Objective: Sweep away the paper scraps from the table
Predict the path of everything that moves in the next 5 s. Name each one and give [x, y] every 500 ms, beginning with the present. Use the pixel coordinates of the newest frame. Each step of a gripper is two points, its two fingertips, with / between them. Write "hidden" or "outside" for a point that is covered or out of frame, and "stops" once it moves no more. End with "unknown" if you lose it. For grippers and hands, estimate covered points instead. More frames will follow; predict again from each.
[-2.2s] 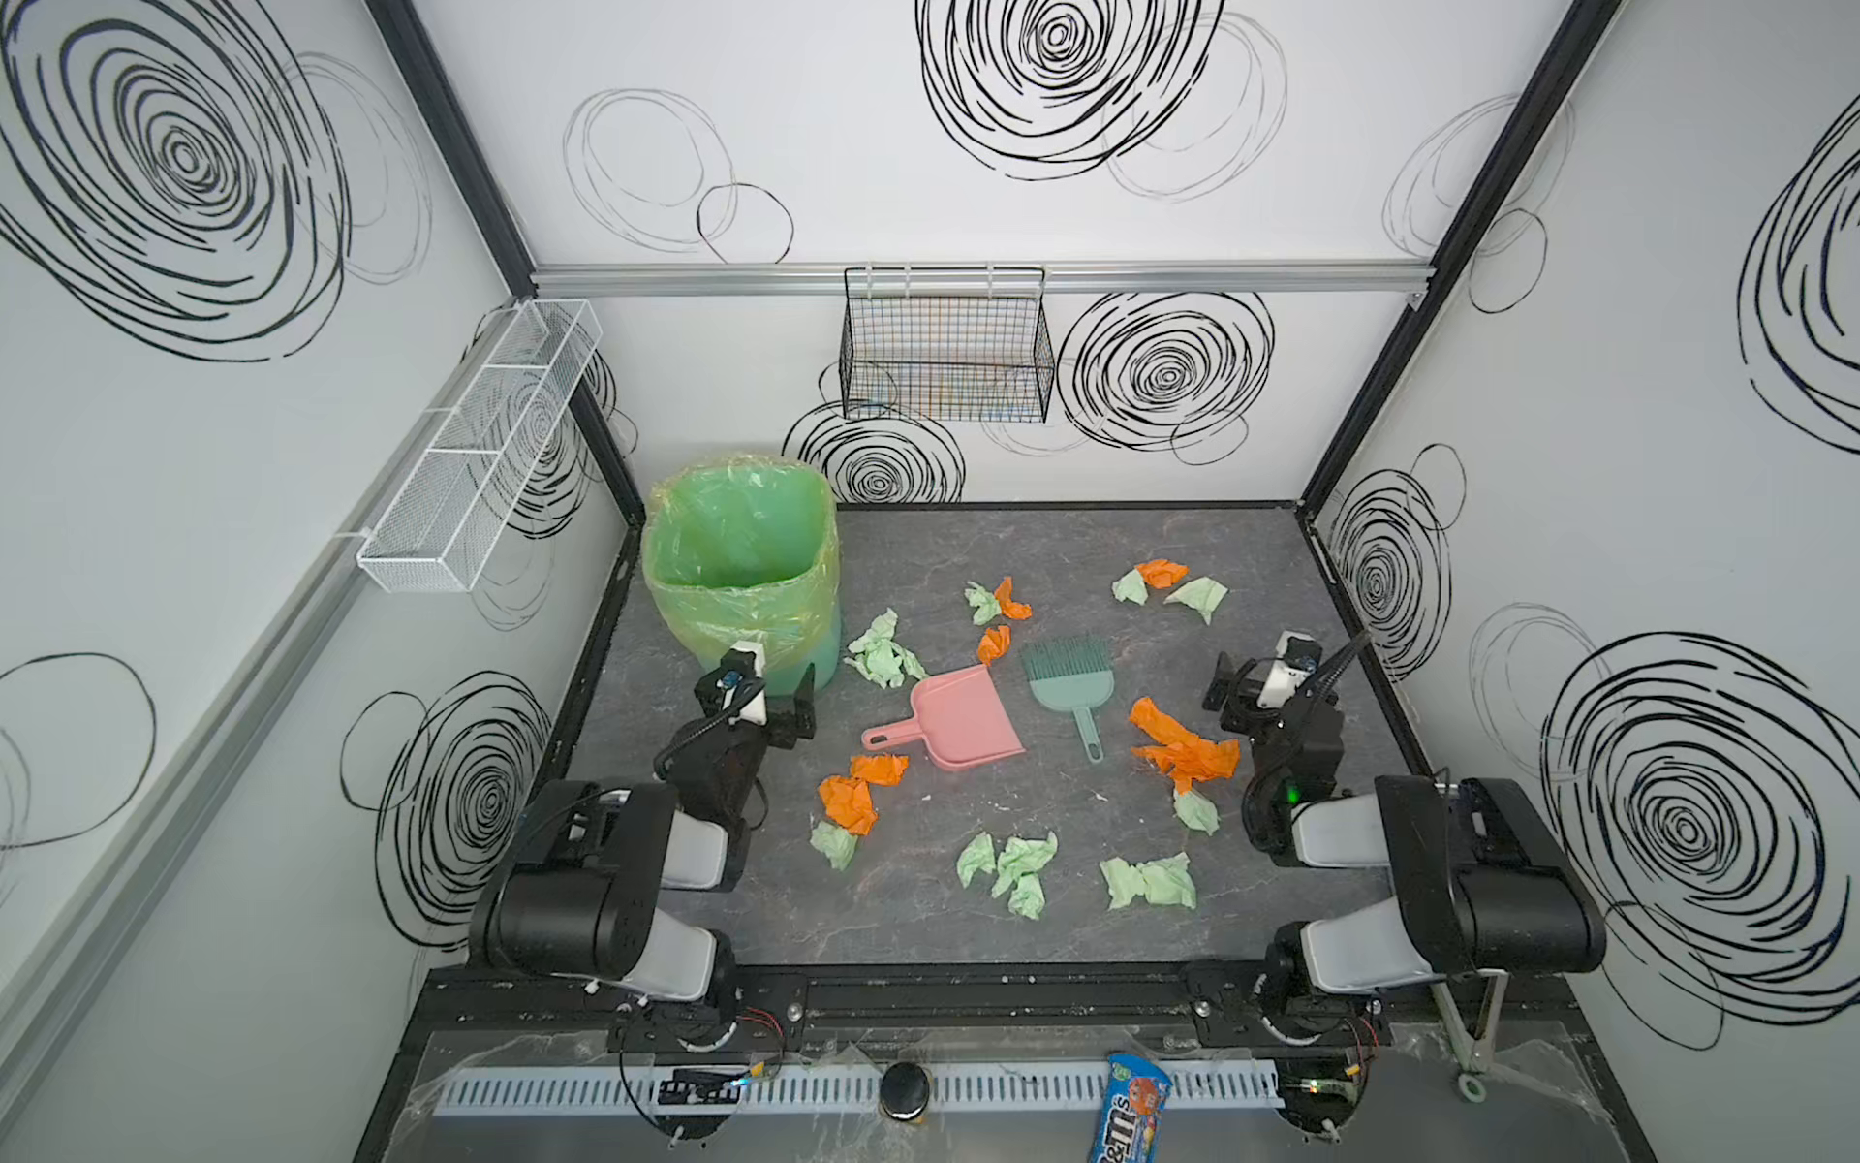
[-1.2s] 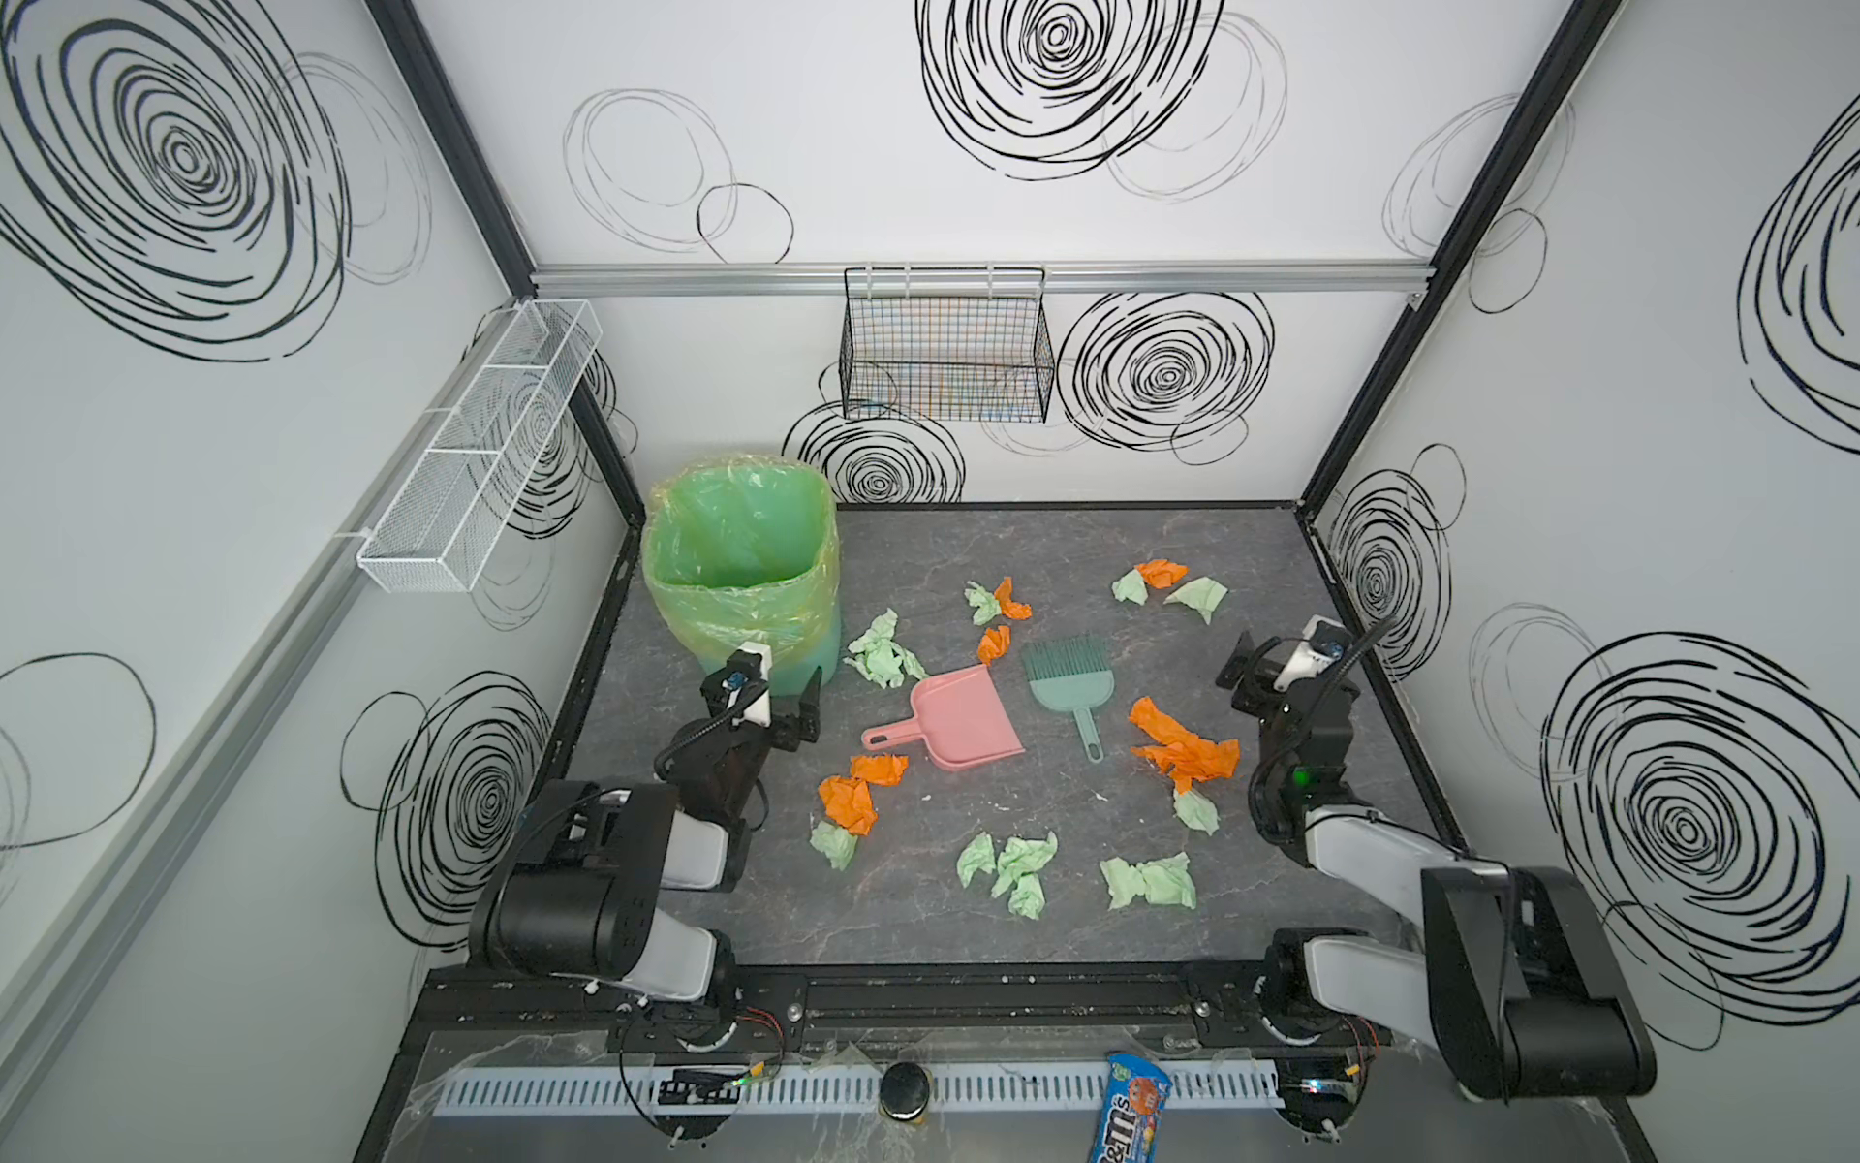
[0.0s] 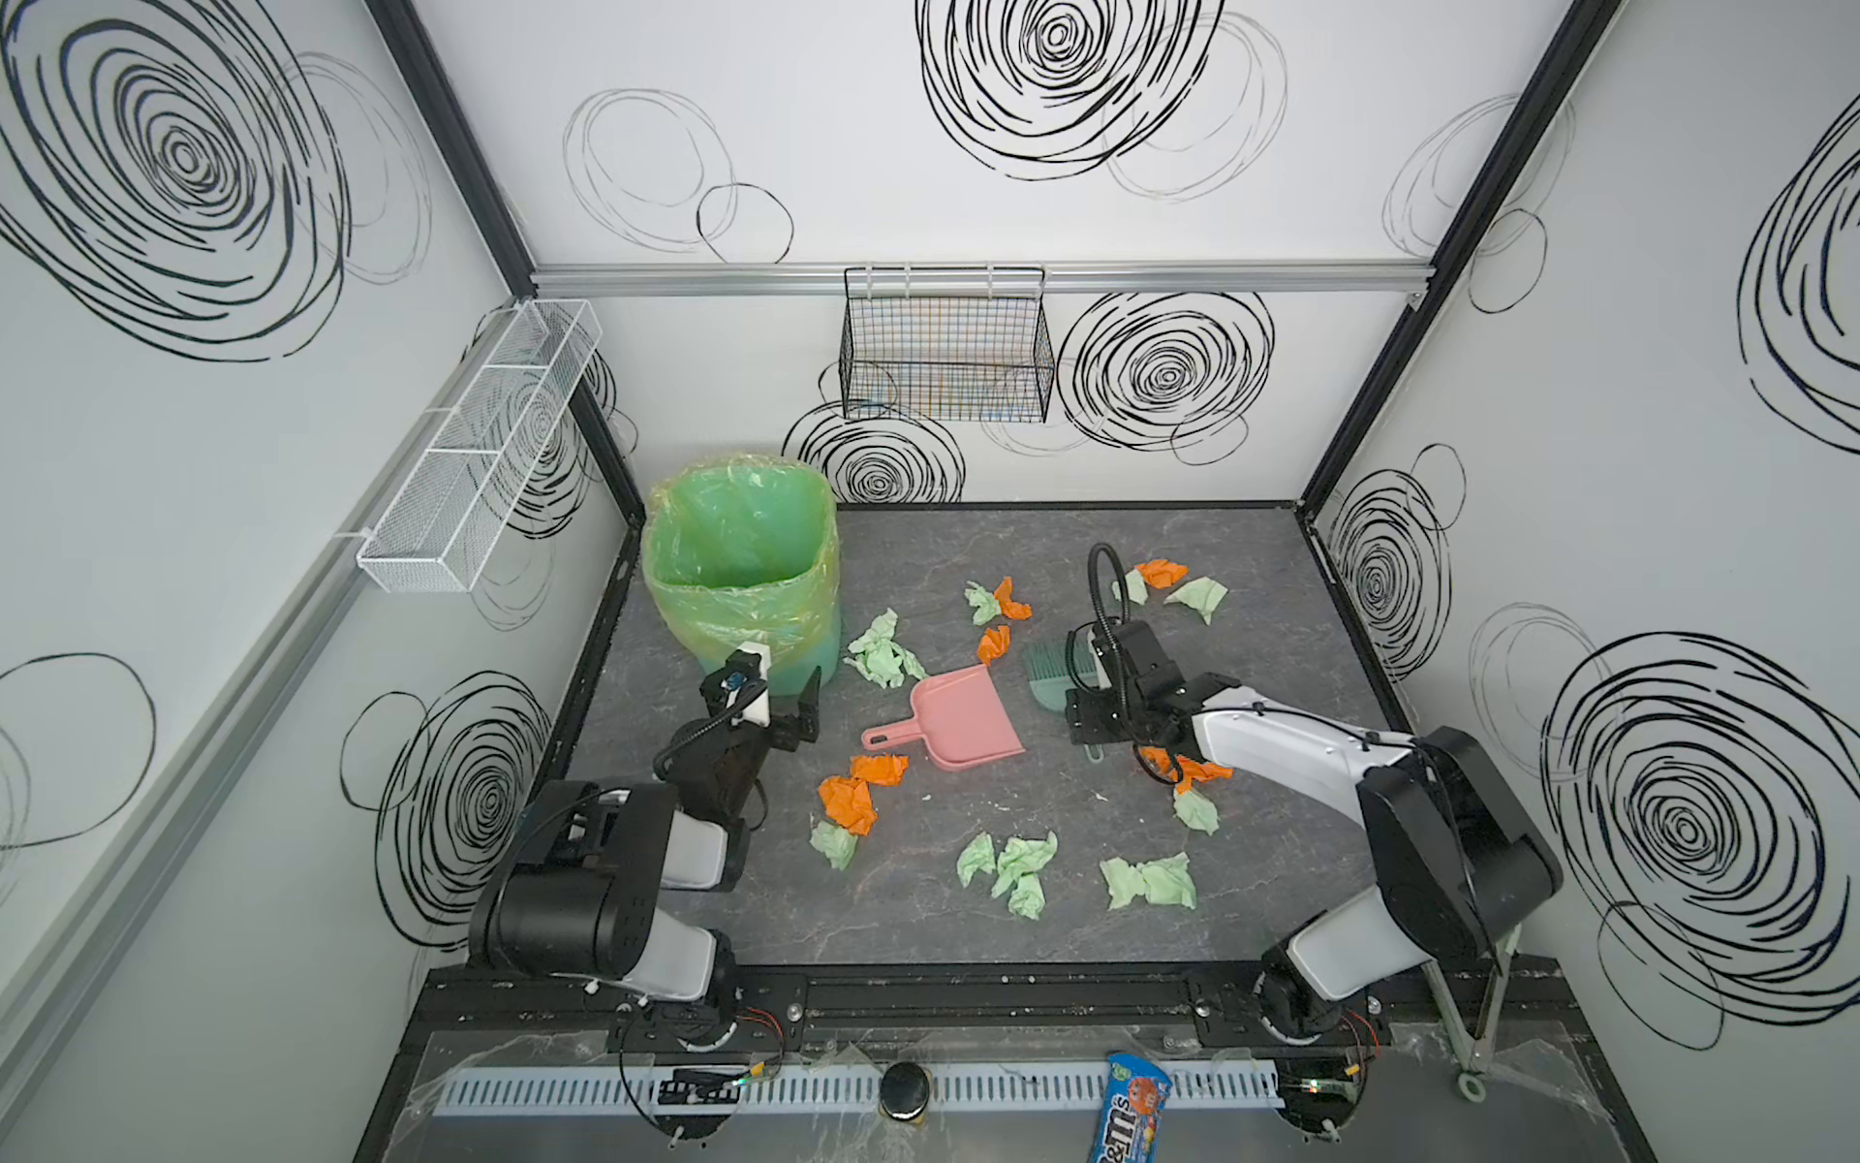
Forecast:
teal hand brush: [1072, 683] [1072, 683] [1071, 682] [1069, 659] [1079, 631] [1087, 612] [1046, 619] [1030, 613] [1025, 607] [1014, 573] [993, 533]
robot's left gripper: [749, 655]/[817, 669] [750, 655]/[817, 669] [750, 655]/[817, 669] [739, 647]/[809, 662] [801, 595]/[862, 650] [911, 652]/[948, 700] [994, 642]/[1026, 673] [1002, 641]/[1027, 658] [1016, 648]/[1021, 651] [994, 600]/[998, 604] [988, 574]/[991, 577]
robot's right gripper: [1068, 715]/[1116, 710] [1061, 734]/[1105, 729] [1074, 736]/[1093, 734] [1083, 733]/[1097, 730] [1101, 674]/[1116, 672] [1099, 690]/[1113, 687] [1060, 701]/[1073, 697] [1034, 699]/[1047, 695] [1026, 702]/[1043, 697] [1032, 711]/[1056, 701] [1044, 667]/[1049, 658]

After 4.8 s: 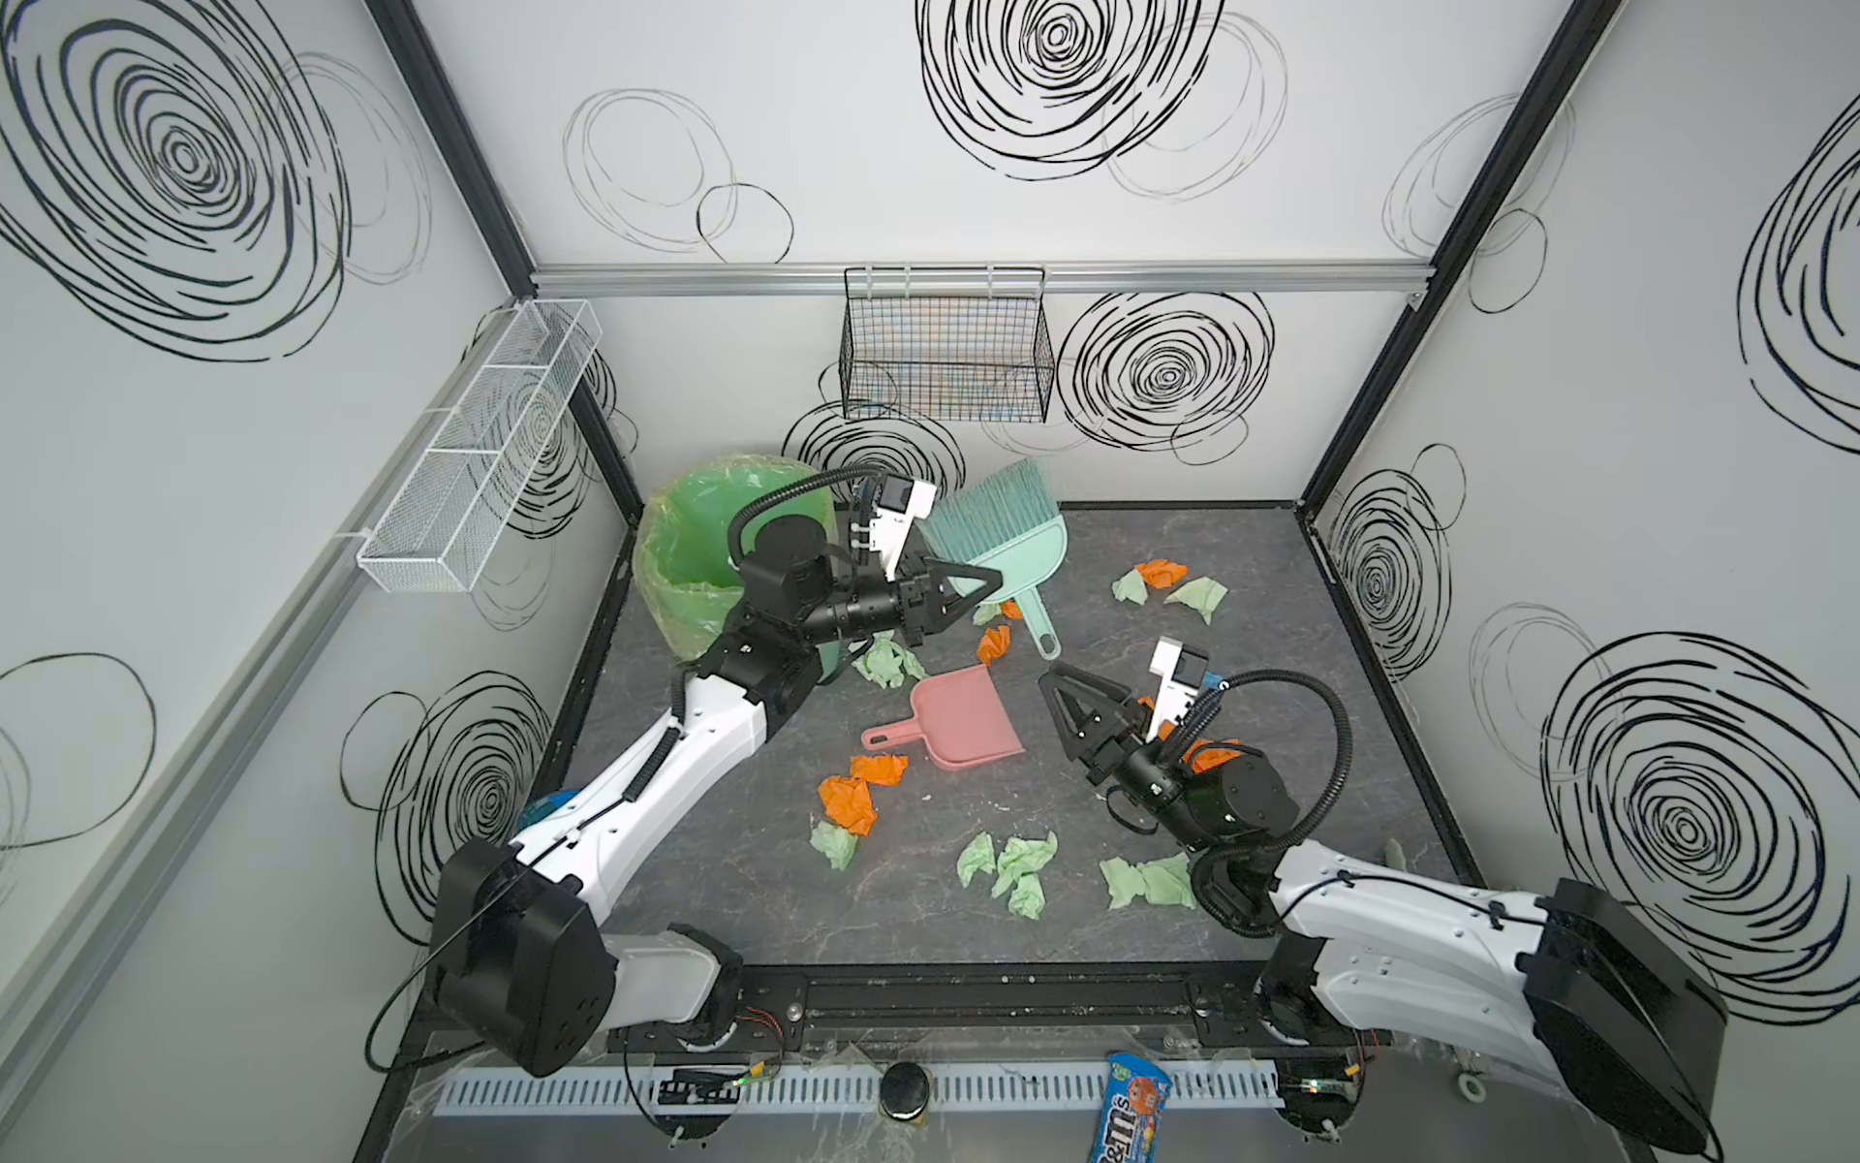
teal hand brush: [1000, 538] [983, 527] [966, 515] [972, 525] [979, 536] [978, 539] [977, 542] [987, 555] [1028, 590] [1101, 626] [1120, 644]
robot's left gripper: [996, 574]/[999, 577] [977, 563]/[979, 566] [968, 554]/[971, 556] [973, 566]/[975, 569] [975, 574]/[977, 577] [975, 578]/[977, 580] [973, 582]/[976, 584] [968, 596]/[984, 608] [941, 617]/[967, 641] [895, 642]/[922, 692] [886, 697]/[901, 749]
robot's right gripper: [1043, 678]/[1053, 668] [1039, 649]/[1043, 641] [1034, 635]/[1037, 625] [1045, 634]/[1051, 622] [1031, 628]/[1038, 617] [1004, 612]/[1009, 604] [1002, 607]/[1005, 601] [1006, 607]/[1008, 605] [1066, 638]/[1068, 637] [1139, 668]/[1141, 669] [1144, 684]/[1147, 686]

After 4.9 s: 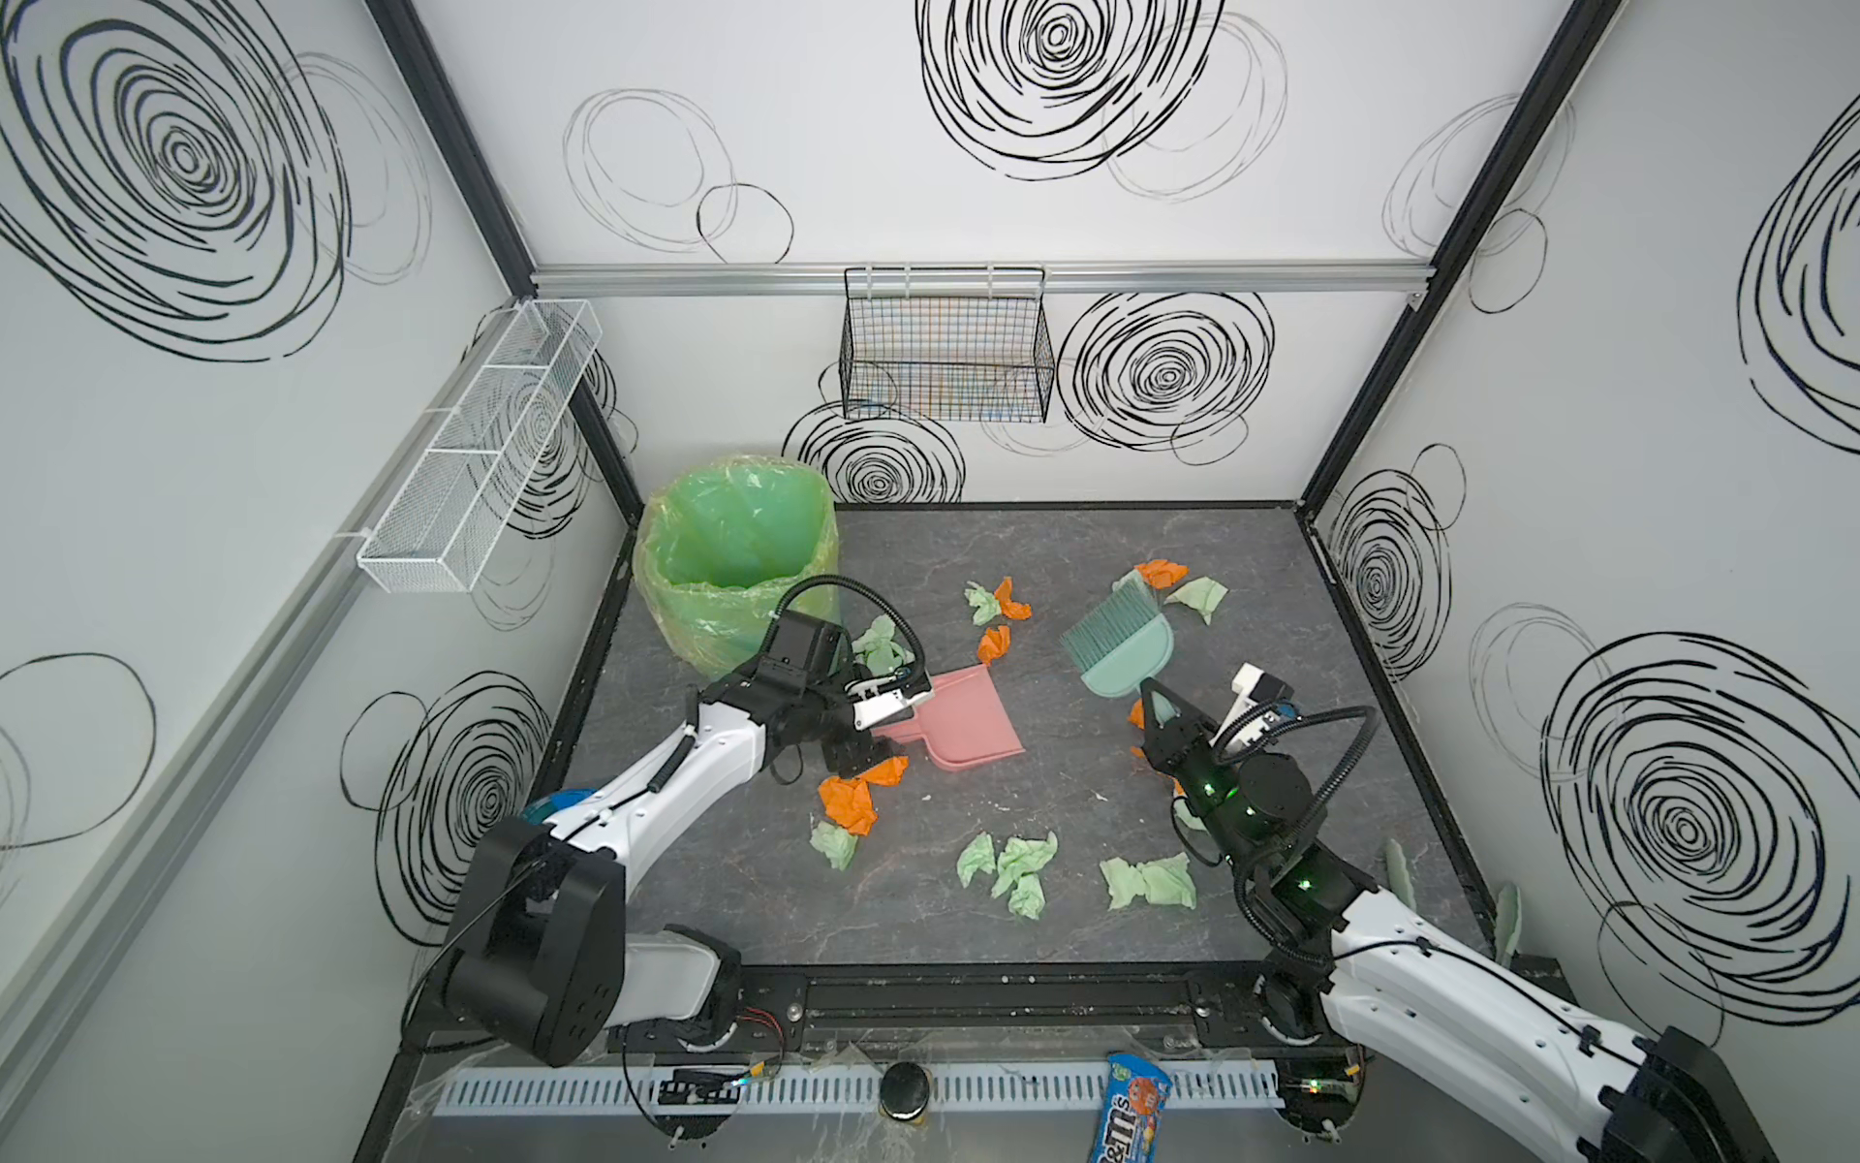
teal hand brush: [1122, 643] [1114, 649] [1110, 651] [1104, 654] [1101, 657] [1149, 630] [1186, 663] [1210, 732] [1199, 756] [1172, 706] [1224, 748]
pink dustpan: [956, 718] [956, 718] [956, 718] [956, 718] [956, 715] [944, 668] [911, 667] [887, 687] stops
large orange paper scrap: [1180, 747] [1180, 747] [1180, 747] hidden hidden [1180, 747] [1180, 747] [1178, 747] [1156, 738] [1098, 705] [1095, 703]
small green paper scrap: [1197, 811] [1197, 811] [1197, 811] hidden hidden [1197, 811] [1197, 811] [1196, 811] [1176, 802] [1111, 782] [1101, 779]
robot's left gripper: [884, 699]/[899, 751] [892, 708]/[903, 757] [895, 714]/[904, 754] [899, 714]/[906, 743] [901, 719]/[905, 736] [893, 685]/[899, 703] [834, 693]/[843, 712] [814, 718]/[823, 737] stops
robot's right gripper: [1146, 683]/[1148, 685] [1139, 687]/[1142, 689] [1138, 689]/[1140, 690] [1131, 691]/[1134, 692] [1129, 693]/[1131, 694] [1139, 663]/[1144, 665] [1218, 678]/[1224, 680] [1246, 750]/[1252, 751] [1197, 761]/[1203, 762] [1159, 719]/[1165, 721] [1233, 754]/[1240, 756]

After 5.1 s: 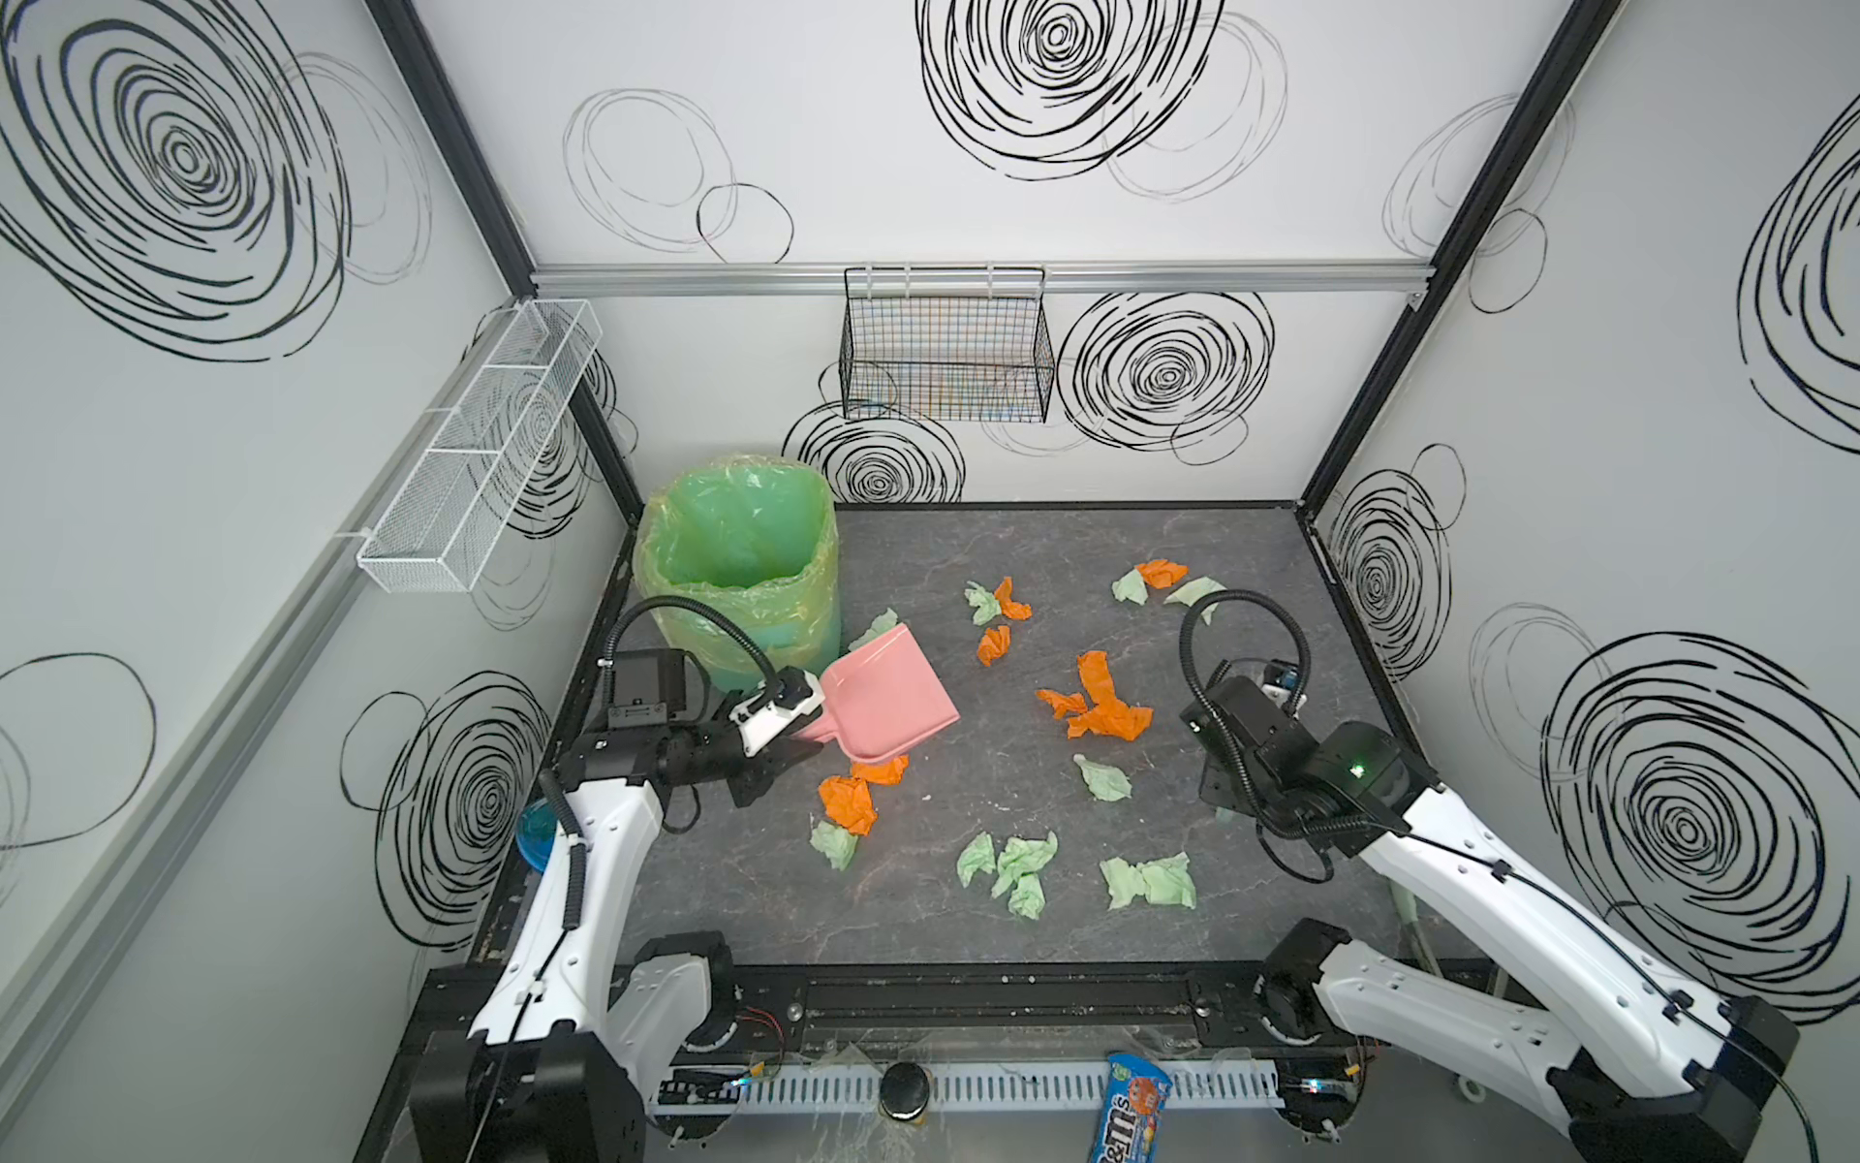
teal hand brush: [1232, 756] [1217, 836] [1131, 840] [1019, 811] [982, 792] [952, 883] [994, 830] [1003, 778] [852, 844] [856, 828] [919, 769]
pink dustpan: [878, 698] [877, 698] [874, 698] [865, 690] [844, 665] [835, 668] [831, 669] [827, 669] [822, 670] [816, 681] [814, 686]
small green paper scrap: [1101, 779] [1101, 779] [1087, 772] [1064, 759] hidden hidden hidden hidden hidden hidden [1075, 747]
wide green paper scrap: [1148, 881] [1144, 881] [1077, 871] [958, 851] [954, 849] [945, 846] [950, 767] [1021, 728] [1044, 773] stops
small green paper scrap: [976, 858] [976, 858] [937, 864] [857, 878] [857, 878] [857, 878] [857, 878] [857, 878] hidden [881, 866] [911, 857]
crumpled green paper scrap: [1023, 858] [1023, 858] [982, 855] [901, 849] [901, 849] [898, 844] [949, 775] [1011, 721] hidden hidden [1035, 727]
small green paper scrap: [1026, 898] [1026, 898] [1003, 898] [956, 898] [956, 898] hidden hidden hidden [1046, 802] stops
small green paper scrap: [834, 843] [834, 843] [834, 843] [834, 843] [834, 843] [834, 843] [834, 843] [834, 843] hidden hidden [1020, 730]
crumpled orange paper scrap: [846, 802] [846, 802] [846, 802] [846, 802] [846, 802] [846, 802] [848, 800] [848, 799] [846, 795] [850, 784] [907, 724]
small orange paper scrap: [878, 770] [878, 770] [878, 770] [878, 770] [878, 770] [878, 770] [880, 754] [881, 753] [881, 752] [885, 745] [941, 697]
robot's left gripper: [810, 728]/[818, 746] [809, 727]/[817, 746] [806, 725]/[815, 743] [792, 723]/[801, 741] [770, 699]/[779, 717] [762, 710]/[772, 728] [757, 708]/[768, 727] [755, 708]/[765, 726] [750, 710]/[760, 727] [740, 716]/[750, 733] [737, 719]/[747, 736]
robot's right gripper: [1236, 771]/[1243, 773] [1210, 839]/[1216, 839] [1145, 851]/[1152, 852] [1039, 789]/[1045, 791] [1012, 781]/[1017, 780] [977, 864]/[981, 861] [1018, 806]/[1022, 804] [1029, 757]/[1033, 756] [882, 814]/[885, 812] [858, 808]/[861, 807] [954, 750]/[958, 749]

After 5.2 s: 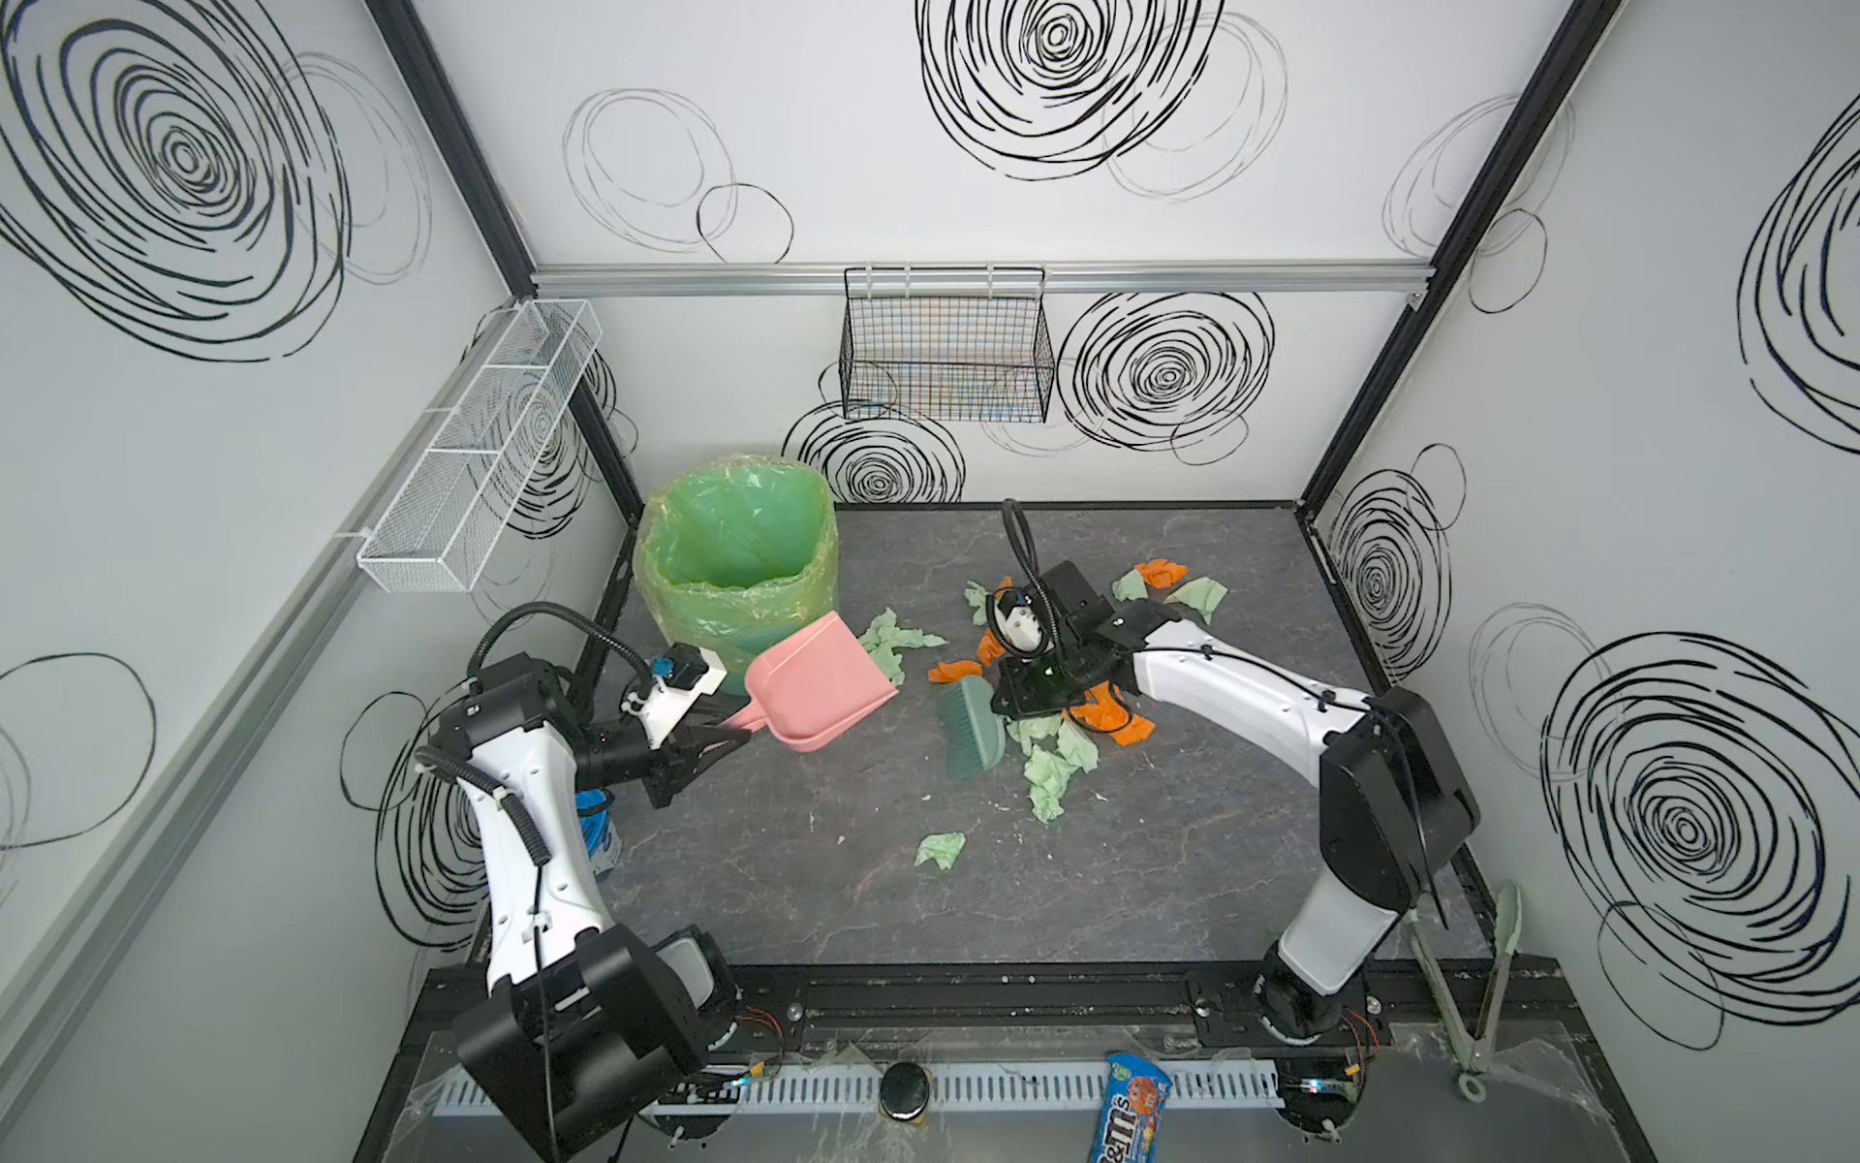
teal hand brush: [974, 724] [951, 785] [981, 776] [983, 684] [914, 638] [928, 636] [994, 638] [1015, 599] [1013, 581] [1041, 593] [1053, 560]
pink dustpan: [814, 686] [811, 686] [811, 688] [811, 690] [813, 697] [818, 705] [820, 708] [820, 714] stops
wide green paper scrap: [1046, 768] [1051, 769] [1074, 770] [1093, 770] stops
small green paper scrap: [939, 849] hidden hidden [1040, 756] stops
crumpled orange paper scrap: [956, 675] [962, 669] [961, 669] [971, 670] [985, 672] [1002, 673] [1036, 673] stops
small orange paper scrap: [988, 657] [988, 657] [988, 659] [997, 666] [1012, 675] [1028, 676] [1056, 677] stops
crumpled green paper scrap: [892, 643] [892, 643] [892, 643] [892, 643] [892, 643] [916, 653] [970, 672] [988, 657] stops
robot's left gripper: [737, 717]/[747, 735] [732, 718]/[742, 736] [733, 720]/[743, 738] [734, 722]/[744, 739] [739, 732]/[750, 750] [742, 738]/[752, 756] [742, 739]/[752, 757] [744, 746]/[754, 764] stops
robot's right gripper: [993, 709]/[998, 708] [948, 773]/[952, 771] [994, 770]/[998, 768] [1012, 683]/[1016, 683] [935, 624]/[938, 626] [949, 640]/[951, 643] [1037, 643]/[1040, 646] [1054, 599]/[1057, 601] [1038, 594]/[1041, 596] [1081, 616]/[1083, 619] [1087, 586]/[1090, 589]

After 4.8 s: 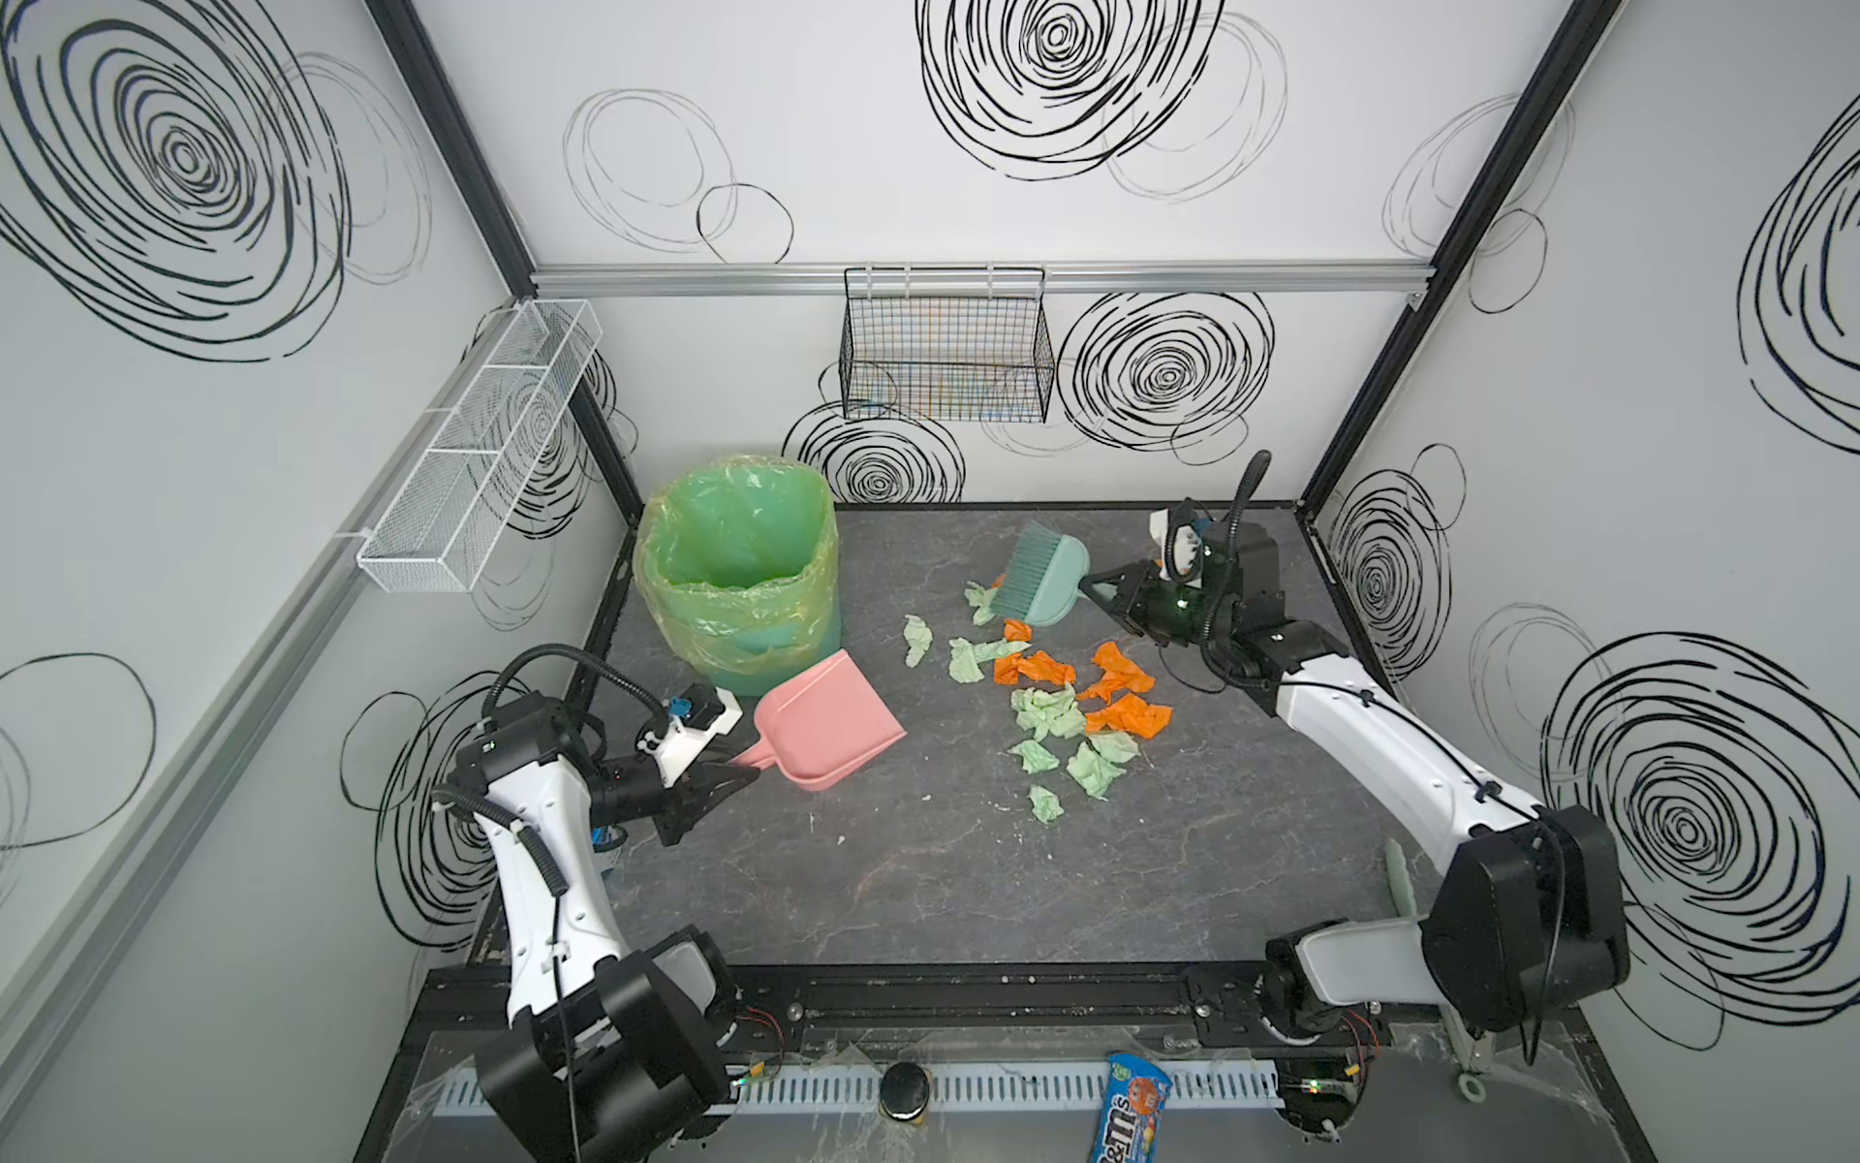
teal hand brush: [1043, 576] [1071, 530] [989, 542] [996, 575] [1039, 614] [1099, 598] [1192, 576] [1215, 637] [1145, 687] [1092, 706] [1040, 727]
pink dustpan: [822, 724] [822, 724] [822, 724] [822, 724] [824, 726] [842, 743] [880, 773] [914, 774] [946, 756] [962, 753] [971, 753]
large orange paper scrap: [1125, 698] [1125, 698] [1125, 698] [1125, 698] [1132, 707] [1139, 714] [1139, 712] [1134, 717] [1119, 728] [1078, 750] [1052, 782]
small green paper scrap: [1110, 744] [1110, 744] [1110, 744] [1110, 744] [1121, 755] [1131, 765] [1131, 765] [1125, 767] [1111, 774] [1085, 795] [1064, 823]
wide green paper scrap: [1093, 770] [1093, 770] [1093, 770] [1093, 770] [1099, 787] [1104, 802] [1104, 802] [1102, 805] [1095, 812] [1084, 832] [1084, 849]
small green paper scrap: [1035, 756] [1035, 756] [1035, 756] [1035, 756] [1035, 770] [1035, 782] [1035, 782] [1033, 783] [1029, 785] [1020, 785] [1003, 802]
crumpled green paper scrap: [1046, 712] [1046, 712] [1046, 712] [1046, 712] [1054, 732] [1061, 750] [1061, 750] [1057, 750] [1047, 750] [1016, 758] [1006, 773]
small green paper scrap: [1046, 802] [1046, 802] [1046, 802] [1046, 802] [1048, 809] [1049, 814] [1049, 814] [1049, 814] [1049, 815] [1036, 825] [1023, 837]
small green paper scrap: [1026, 712] [1026, 712] [1026, 712] [1026, 712] [1032, 729] [1038, 744] [1038, 744] [1035, 744] [1027, 744] [1000, 745] [985, 756]
crumpled orange paper scrap: [1035, 669] [1035, 669] [1035, 669] [1035, 669] [1053, 692] [1069, 712] [1069, 712] [1069, 712] [1065, 712] [1032, 714] [1000, 727]
small orange paper scrap: [1058, 675] [1058, 675] [1058, 675] [1058, 675] [1076, 697] [1093, 718] [1093, 718] [1091, 719] [1084, 721] [1055, 721] hidden
small orange paper scrap: [1008, 672] [1008, 672] [1008, 672] [1008, 672] [1010, 699] [1011, 724] [1011, 724] [1010, 724] [1007, 723] [991, 713] [991, 724]
twisted orange paper scrap: [1014, 619] [1009, 596] [1008, 593] [1026, 606] [1065, 645] [1082, 660] [1075, 643] [1074, 643] [1069, 643] hidden [1049, 619]
small green paper scrap: [982, 602] [977, 599] [976, 599] [988, 612] [1009, 660] [1019, 695] [1017, 695] [1017, 695] [1017, 694] [1011, 683] hidden
robot's left gripper: [746, 754]/[756, 772] [746, 754]/[756, 772] [746, 754]/[756, 772] [746, 755]/[756, 773] [746, 755]/[756, 773] [758, 755]/[767, 774] [823, 783]/[828, 804] [860, 764]/[865, 783] [890, 755]/[894, 774] [912, 751]/[916, 770] [923, 750]/[928, 769]
robot's right gripper: [1082, 584]/[1084, 587] [1111, 541]/[1114, 544] [1018, 548]/[1019, 552] [1026, 574]/[1028, 578] [1073, 640]/[1075, 644] [1107, 601]/[1110, 604] [1228, 547]/[1234, 548] [1225, 661]/[1232, 660] [1145, 690]/[1151, 689] [1079, 706]/[1085, 704] [1024, 716]/[1029, 714]

